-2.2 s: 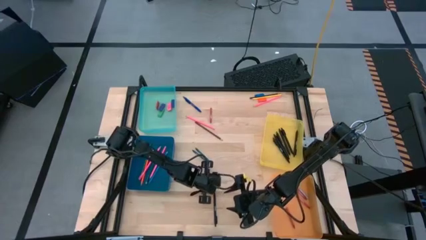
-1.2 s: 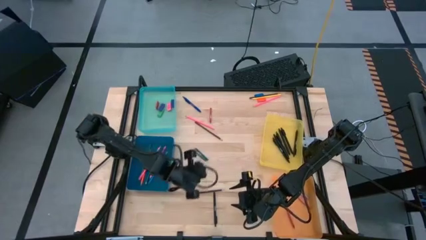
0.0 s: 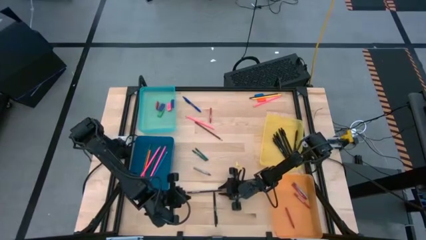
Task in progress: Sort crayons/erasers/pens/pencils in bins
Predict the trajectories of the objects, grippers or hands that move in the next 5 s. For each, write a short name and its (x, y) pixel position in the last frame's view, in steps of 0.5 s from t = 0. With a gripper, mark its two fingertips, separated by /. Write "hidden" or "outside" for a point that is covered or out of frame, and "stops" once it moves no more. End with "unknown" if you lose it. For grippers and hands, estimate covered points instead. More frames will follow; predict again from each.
dark blue pencil: (203, 191) (203, 189) (206, 186) (209, 183) (208, 182) hidden hidden hidden (158, 169) stops
robot's left gripper: (191, 198)/(191, 198) (193, 195)/(193, 195) (201, 181)/(201, 189) (207, 178)/(207, 184) (207, 183)/(207, 185) (168, 161)/(168, 162) (149, 164)/(151, 165) (148, 164)/(152, 168) (151, 148)/(157, 154) (165, 137)/(168, 145) (177, 133)/(180, 143)
robot's right gripper: (220, 190)/(220, 185) (222, 185)/(222, 184) (219, 184)/(219, 183) (220, 182)/(220, 181) (220, 182)/(220, 179) (225, 186)/(224, 175) (226, 189)/(226, 177) (228, 189)/(228, 175) (216, 169)/(218, 156) (206, 141)/(210, 130) (216, 139)/(220, 133)

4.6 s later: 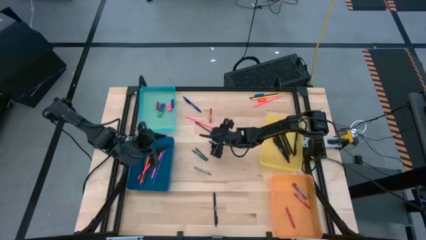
dark red pencil: (208, 131) (208, 131) (208, 131) (206, 137) (207, 151) (207, 150) (205, 145) (186, 148) (157, 160) (150, 164) (149, 166)
robot's left gripper: (167, 136)/(171, 145) (180, 135)/(183, 145) (182, 136)/(184, 146) (190, 139)/(191, 149) (205, 144)/(204, 153) (207, 145)/(207, 152) (206, 148)/(206, 149) (182, 143)/(182, 144) (149, 160)/(149, 161) (146, 164)/(148, 166) (156, 149)/(161, 157)
robot's right gripper: (209, 141)/(213, 131) (216, 139)/(219, 134) (217, 139)/(218, 137) (218, 145)/(218, 144) (214, 153)/(214, 153) (213, 153)/(214, 153) (213, 153)/(213, 152) (214, 156)/(216, 145) (217, 160)/(220, 149) (208, 134)/(212, 126) (208, 130)/(211, 125)

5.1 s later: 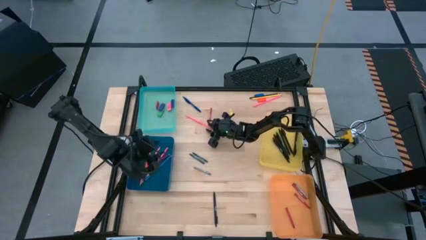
pink pencil: (200, 123) (199, 134) (199, 143) (201, 143) (193, 145) (169, 153) (155, 157) stops
robot's left gripper: (160, 143)/(164, 152) (178, 144)/(179, 155) (196, 138)/(196, 148) (200, 138)/(199, 144) (196, 141)/(196, 142) (155, 155)/(155, 156) (149, 162)/(150, 163) (151, 159)/(152, 160) (154, 147)/(161, 156) (166, 133)/(171, 143) (165, 135)/(170, 144)
robot's right gripper: (209, 131)/(211, 127) (211, 137)/(211, 136) (208, 145)/(208, 145) (208, 145)/(209, 145) (208, 149)/(210, 142) (214, 157)/(216, 146) (218, 164)/(220, 151) (218, 161)/(222, 146) (235, 121)/(238, 109) (258, 110)/(258, 101) (258, 107)/(256, 103)

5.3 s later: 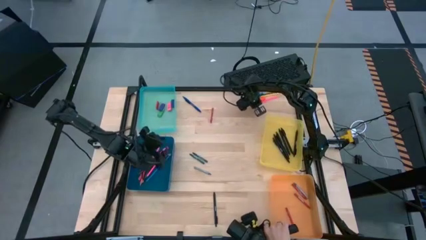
pink pencil: (264, 101) (254, 111) hidden hidden hidden hidden (220, 142) (214, 140) (209, 132) (189, 125) (162, 138)
robot's left gripper: (167, 138)/(172, 148) (179, 136)/(181, 147) (177, 134)/(179, 145) (175, 126)/(178, 137) (177, 128)/(180, 139) (184, 131)/(186, 141) (198, 132)/(199, 142) (209, 142)/(209, 151) (208, 140)/(208, 141) (182, 118)/(182, 119) (144, 148)/(144, 148)
robot's right gripper: (255, 107)/(254, 106) (242, 115)/(242, 115) (218, 139)/(218, 139) (209, 153)/(207, 149) (219, 146)/(217, 141) (220, 146)/(220, 145) (214, 141)/(214, 140) (210, 141)/(209, 141) (209, 143)/(209, 140) (219, 119)/(221, 107) (230, 106)/(234, 96)

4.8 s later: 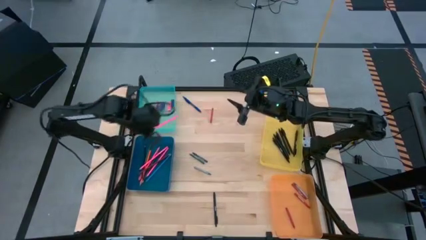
pink pencil: (163, 124) (160, 159) (155, 162) stops
robot's left gripper: (153, 131)/(154, 131) (149, 167)/(150, 168) (139, 173)/(140, 174) (134, 161)/(141, 167) (160, 135)/(166, 144) (163, 127)/(169, 136) (159, 123)/(163, 133) stops
robot's right gripper: (227, 99)/(232, 89) (234, 107)/(239, 98) (247, 103)/(254, 98) (258, 90)/(266, 91) (267, 93)/(273, 97) (264, 94)/(268, 99) (256, 99)/(259, 103) (252, 92)/(254, 95) (251, 95)/(254, 97) (251, 99)/(252, 101) (252, 100)/(252, 101)

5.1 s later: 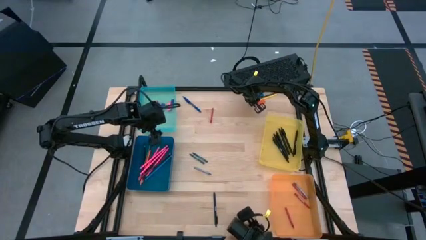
yellow pencil: (264, 97) (264, 98) (264, 98) (264, 98) (264, 98) hidden hidden hidden hidden (222, 143) (221, 143)
black pencil: (264, 96) (263, 96) (263, 97) hidden hidden hidden hidden hidden (226, 142) (224, 142) (222, 142)
robot's left gripper: (159, 123)/(162, 133) (161, 121)/(163, 132) (161, 123)/(165, 133) (159, 124)/(163, 134) (159, 122)/(163, 132) (158, 120)/(163, 130) (159, 120)/(163, 130) (160, 120)/(163, 130) (160, 121)/(164, 130) (160, 121)/(164, 131) (162, 117)/(167, 126)
robot's right gripper: (252, 100)/(252, 101) (249, 95)/(249, 96) (244, 88)/(245, 89) (248, 96)/(251, 100) (251, 99)/(253, 103) (251, 103)/(252, 105) (244, 115)/(244, 116) (227, 139)/(228, 139) (225, 152)/(229, 151) (217, 137)/(221, 134) (218, 141)/(222, 137)

